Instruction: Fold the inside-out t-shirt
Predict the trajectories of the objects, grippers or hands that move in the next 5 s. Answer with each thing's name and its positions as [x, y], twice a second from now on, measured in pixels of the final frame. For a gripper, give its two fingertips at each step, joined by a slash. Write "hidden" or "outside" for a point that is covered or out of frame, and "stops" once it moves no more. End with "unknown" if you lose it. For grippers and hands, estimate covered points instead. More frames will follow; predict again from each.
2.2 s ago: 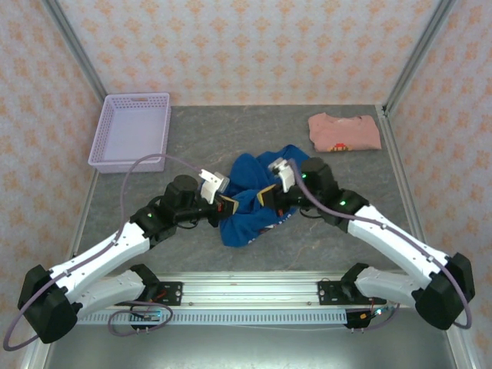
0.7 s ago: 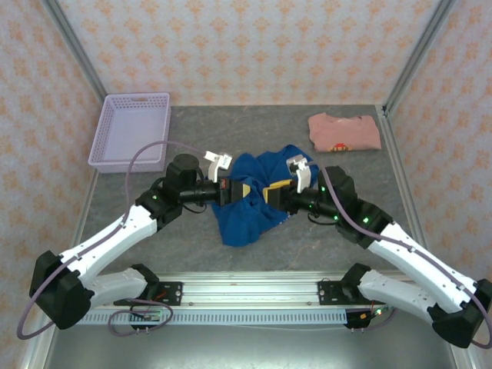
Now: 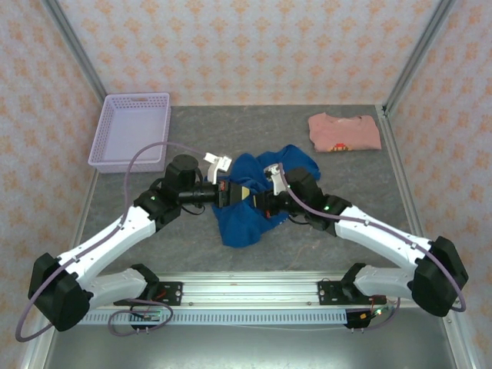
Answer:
robot's left gripper: [248, 191]/[248, 191] [225, 184]/[231, 185] [238, 197]/[243, 201] [237, 187]/[246, 192] [249, 187]/[250, 187] [244, 192]/[244, 192] [242, 193]/[242, 193] [239, 193]/[239, 193] [233, 198]/[233, 198] [227, 199]/[239, 206] [236, 191]/[248, 200]
robot's right gripper: [255, 197]/[255, 197] [252, 178]/[252, 178] [250, 172]/[250, 172] [250, 171]/[250, 171] [257, 168]/[257, 168] [265, 162]/[266, 163] [260, 189]/[271, 187] [262, 184]/[262, 184] [277, 184]/[277, 184] [274, 191]/[274, 191] [274, 193]/[274, 193]

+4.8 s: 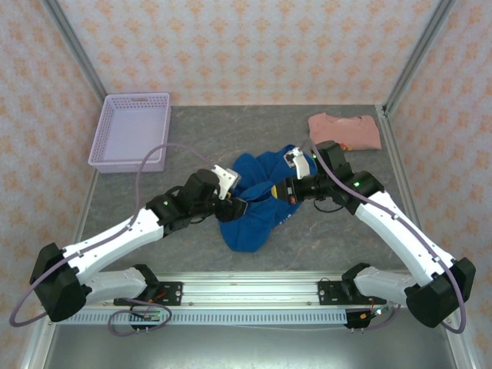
blue t-shirt: [260, 193] [259, 193] [258, 193] [260, 196] [260, 197] [259, 197] [259, 197] [259, 196] [257, 193] [251, 192] [243, 193]
robot's left gripper: [231, 195]/[244, 204] [245, 191]/[245, 191] [238, 183]/[238, 183] [259, 210]/[265, 215] [264, 217]/[272, 233] [284, 225]/[285, 242] [285, 222]/[285, 222] [256, 196]/[256, 196] [239, 184]/[239, 184] [179, 167]/[179, 167] [166, 160]/[166, 160]
robot's right gripper: [274, 191]/[274, 191] [278, 195]/[279, 195] [293, 184]/[293, 184] [305, 203]/[305, 203] [307, 202]/[307, 202] [306, 202]/[306, 202] [305, 202]/[305, 202] [297, 195]/[297, 195] [289, 181]/[299, 182] [312, 171]/[324, 174] [310, 169]/[314, 170]

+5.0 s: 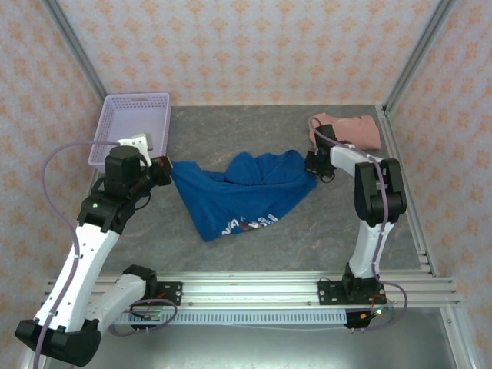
blue t-shirt: [243, 193] [234, 181] [237, 188] [237, 193] [236, 196] [236, 196] [236, 196] [236, 195] [238, 189] [241, 189] [245, 189]
robot's left gripper: [166, 160]/[166, 160] [140, 133]/[140, 133] [129, 121]/[129, 121] [149, 153]/[149, 153] [152, 153]/[152, 153] [152, 152]/[152, 152] [153, 152]/[153, 152] [151, 152]/[151, 152] [141, 136]/[141, 136] [78, 112]/[78, 112] [23, 67]/[23, 67]
robot's right gripper: [310, 169]/[314, 170] [333, 139]/[333, 139] [340, 133]/[341, 133] [304, 163]/[306, 164] [306, 171]/[315, 174] [300, 181]/[305, 184] [301, 176]/[301, 176] [312, 161]/[312, 161] [319, 138]/[319, 138] [378, 99]/[378, 99] [427, 101]/[427, 101]

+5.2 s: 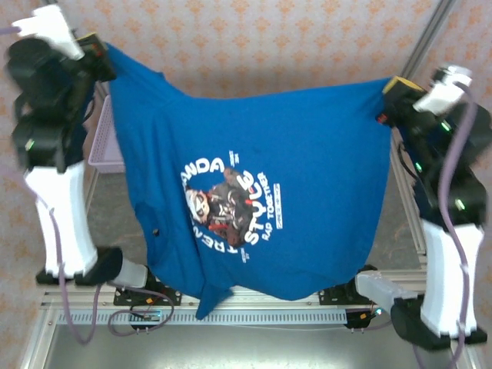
blue t-shirt: [247, 189] [234, 187] [231, 186] [231, 186] [234, 183] [237, 179] stops
folded pink shirt: hidden [344, 133] [344, 133] [344, 133] [344, 133] [344, 133] [345, 134] [353, 132] [358, 131] stops
robot's left gripper: [90, 37]/[90, 37] [149, 63]/[163, 59] [159, 109]/[179, 100] [178, 198]/[197, 193] [187, 201]/[206, 196] [191, 171]/[210, 167] [176, 145]/[194, 139] [166, 139]/[184, 133] [162, 137]/[179, 131] [179, 152]/[197, 144] [194, 183]/[214, 177]
robot's right gripper: [394, 79]/[394, 79] [319, 90]/[328, 93] [317, 150]/[329, 153] [303, 186]/[312, 190] [309, 172]/[316, 175] [312, 153]/[323, 158] [302, 129]/[312, 135] [316, 129]/[325, 135] [322, 129]/[331, 136] [330, 178]/[342, 185] [329, 211]/[340, 217]

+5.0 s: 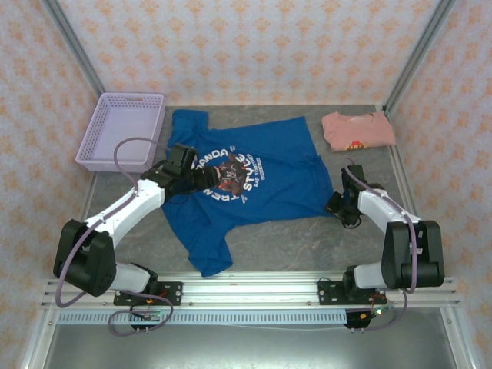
robot's left gripper: [194, 183]/[214, 177] [191, 189]/[211, 184] [190, 238]/[212, 238] [191, 231]/[212, 232] [176, 226]/[189, 223] [188, 191]/[193, 189] [195, 213]/[208, 214] [199, 230]/[204, 230] [205, 226]/[205, 226] [222, 224]/[222, 224] [236, 226]/[249, 229]
robot's right gripper: [330, 211]/[340, 218] [332, 211]/[335, 213] [334, 208]/[336, 209] [332, 208]/[333, 209] [332, 207]/[333, 208] [334, 199]/[335, 200] stops

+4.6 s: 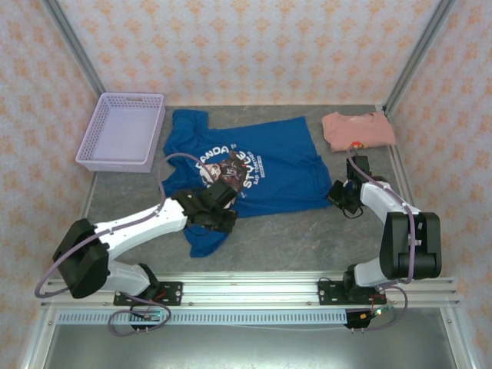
blue t-shirt: [237, 174] [237, 175] [237, 175] [237, 172] [237, 171] [237, 173] [237, 175] [237, 175] [237, 176] [228, 156] [214, 146]
robot's left gripper: [229, 224]/[229, 224] [224, 228]/[239, 231] [198, 257]/[212, 256] [201, 245]/[201, 245] [162, 206]/[162, 206] [164, 213]/[164, 213] [166, 215]/[166, 215] [166, 215]/[166, 215] [166, 216]/[166, 216] [131, 166]/[131, 166] outside
robot's right gripper: [333, 201]/[334, 201] [333, 201]/[333, 202] [332, 202]/[333, 202] [332, 201]/[333, 202] [334, 210]/[336, 212] [330, 214]/[338, 220] [322, 222]/[331, 229] [323, 225]/[330, 229] [328, 224]/[328, 224] [335, 157]/[335, 157] [407, 102]/[407, 102]

